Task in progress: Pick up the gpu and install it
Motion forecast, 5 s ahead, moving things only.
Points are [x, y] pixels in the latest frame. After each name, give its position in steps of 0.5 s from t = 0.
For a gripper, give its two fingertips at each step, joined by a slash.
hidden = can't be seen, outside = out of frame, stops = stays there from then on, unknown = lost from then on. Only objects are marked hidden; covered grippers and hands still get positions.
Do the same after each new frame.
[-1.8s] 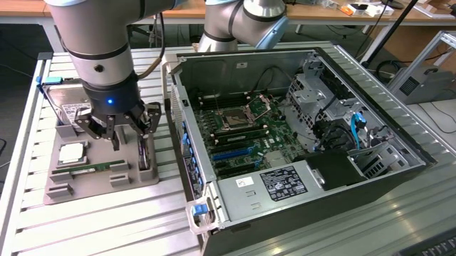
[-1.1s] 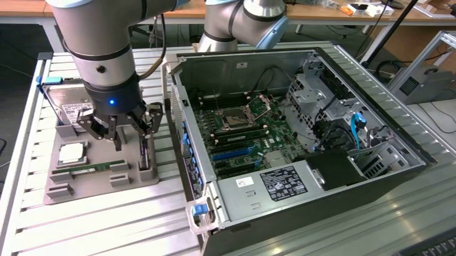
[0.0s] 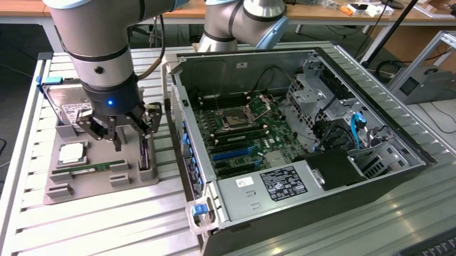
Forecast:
gripper: [141, 144]/[118, 146] [141, 143]/[118, 146] [144, 142]/[120, 144] [151, 141]/[128, 143] [154, 139]/[132, 141] [154, 137]/[132, 139] [154, 135]/[132, 138] [153, 134]/[131, 137] [153, 134]/[131, 137] [150, 135]/[135, 137] [146, 136]/[138, 137]

